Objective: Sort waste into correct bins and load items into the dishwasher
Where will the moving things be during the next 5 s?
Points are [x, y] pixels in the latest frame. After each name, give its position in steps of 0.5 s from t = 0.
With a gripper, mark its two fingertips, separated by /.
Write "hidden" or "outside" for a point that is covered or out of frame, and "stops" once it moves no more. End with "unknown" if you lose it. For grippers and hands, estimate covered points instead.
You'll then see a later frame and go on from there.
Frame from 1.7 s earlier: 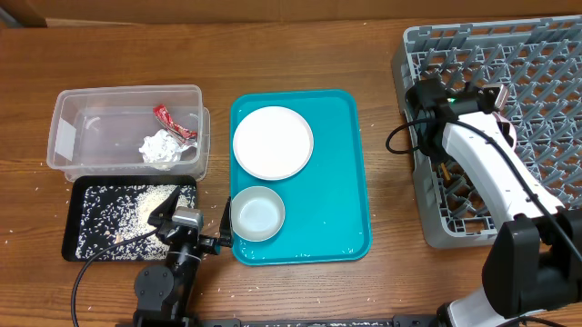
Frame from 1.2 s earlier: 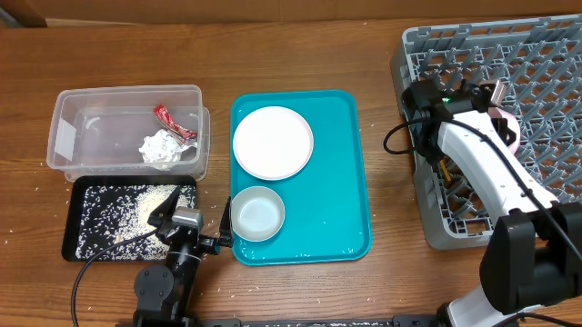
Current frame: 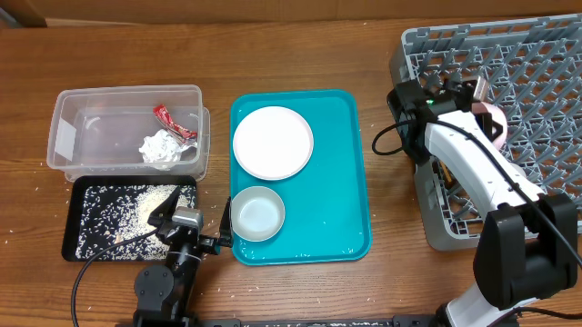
pink bowl: [488, 126] [485, 132] [481, 137] [498, 137] [493, 139] [479, 145] [454, 166] [448, 168] stops
grey-white bowl: [257, 213] [257, 213] [257, 213] [257, 213] [257, 213] [257, 213] [257, 213] [257, 213] [257, 213] [263, 215] [362, 146]
robot's right gripper: [501, 131]/[502, 131] [495, 132]/[495, 132] [494, 142]/[494, 142] [515, 145]/[515, 145] [506, 147]/[507, 147] [495, 147]/[496, 147] [442, 151]/[463, 145] [319, 158]/[358, 155] [278, 213]/[300, 212] [291, 219]/[292, 219] [365, 153]/[365, 153]

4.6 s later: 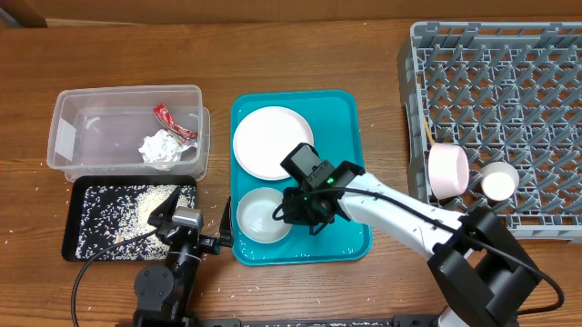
grey-white bowl: [264, 215] [387, 129] [487, 64] [482, 83] [458, 106] [442, 126] [441, 126] [441, 126] hidden hidden hidden
pale pink plate: [273, 143] [273, 143] [273, 143] [273, 143] [273, 143] [273, 143] [273, 145] [344, 105] [470, 56] [489, 94] [465, 110]
robot's right gripper: [293, 218]/[293, 218] [399, 125]/[399, 125] [508, 83]/[509, 83] [493, 93]/[493, 93] [459, 105]/[462, 104] [403, 125]/[428, 114] [298, 144]/[319, 146] [355, 122]/[355, 122] [529, 67]/[529, 67] [508, 110]/[512, 110] [463, 107]/[489, 104]

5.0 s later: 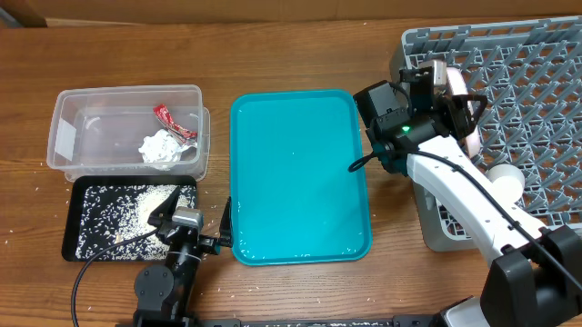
pale pink plate: [463, 111] [477, 98] [499, 87] [506, 93] [497, 97] [493, 93] [491, 88] [489, 82] stops
robot's right gripper: [465, 106]/[486, 104] [495, 92]/[495, 92] [520, 98]/[520, 98] [533, 99]/[533, 99] [456, 108]/[478, 103] [518, 82]/[537, 87] [529, 98]/[529, 99] [471, 92]/[471, 92] [509, 61]/[546, 76] [513, 84]/[524, 88] [503, 102]/[509, 103]

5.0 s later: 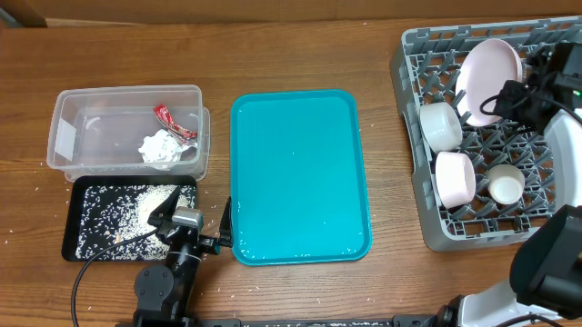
pale pink plate: [489, 82] hidden [489, 82] [489, 82] [489, 82] [477, 83] [461, 86] stops
robot's right gripper: [504, 102]/[510, 104] [484, 93]/[496, 93] [490, 93]/[496, 93] [560, 65]/[560, 65] [530, 76]/[531, 76] [499, 83]/[499, 83] [471, 80]/[471, 80] [432, 71]/[432, 71] [331, 143]/[375, 114] [371, 149]/[422, 125] [390, 161]/[441, 135]

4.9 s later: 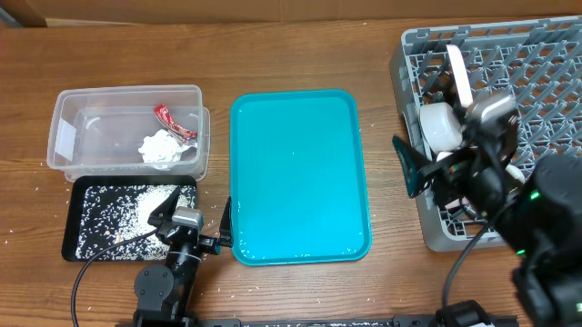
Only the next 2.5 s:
robot's right gripper: [393, 141]/[449, 113] [396, 195]/[444, 174] stops

